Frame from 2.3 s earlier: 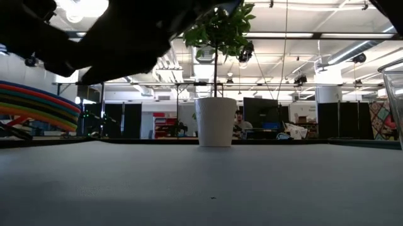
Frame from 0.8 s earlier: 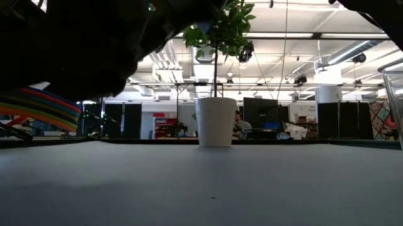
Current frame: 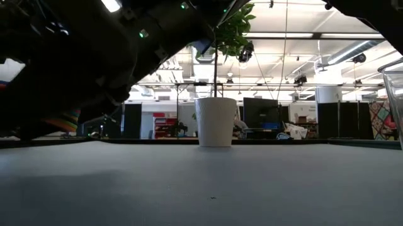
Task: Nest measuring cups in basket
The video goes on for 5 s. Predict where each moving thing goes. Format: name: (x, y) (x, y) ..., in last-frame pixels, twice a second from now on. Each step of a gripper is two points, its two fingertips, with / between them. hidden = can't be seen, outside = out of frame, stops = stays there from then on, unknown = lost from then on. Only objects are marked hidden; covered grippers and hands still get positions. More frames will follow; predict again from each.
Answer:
stack of colorful measuring cups: (22, 112) (22, 112) (20, 110) (25, 93) (56, 77) (168, 34) (303, 13) (366, 18) hidden hidden hidden
robot's left gripper: (75, 43)/(65, 33) (76, 37)/(65, 26) (76, 38)/(65, 27) (76, 39)/(65, 29) (76, 40)/(65, 30) (78, 43)/(68, 33) (81, 51)/(72, 42) (81, 51)/(73, 42) (84, 53)/(77, 44) stops
robot's right gripper: outside/(21, 134) outside/(7, 129) (3, 131)/(15, 132) (63, 100)/(68, 101) (85, 78)/(88, 81) (209, 26)/(207, 32) (351, 1)/(338, 13) outside outside outside outside

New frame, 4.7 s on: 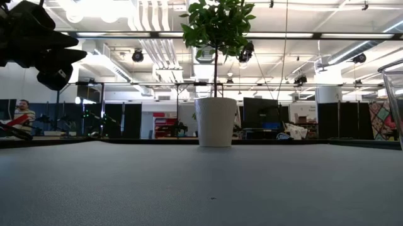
robot's left gripper: (84, 53)/(77, 44) (84, 54)/(77, 45) (85, 54)/(78, 45) (87, 34)/(80, 26) (84, 29)/(77, 22) (71, 27)/(68, 24) (52, 20)/(52, 20) (49, 22)/(49, 22) (49, 22)/(49, 22) (49, 17)/(49, 17) (49, 16)/(49, 16)
robot's right gripper: outside outside outside outside outside (330, 9)/(330, 9) (340, 31)/(340, 31) (340, 43)/(340, 43) (330, 48)/(330, 48) (326, 52)/(326, 52) (326, 51)/(326, 51)

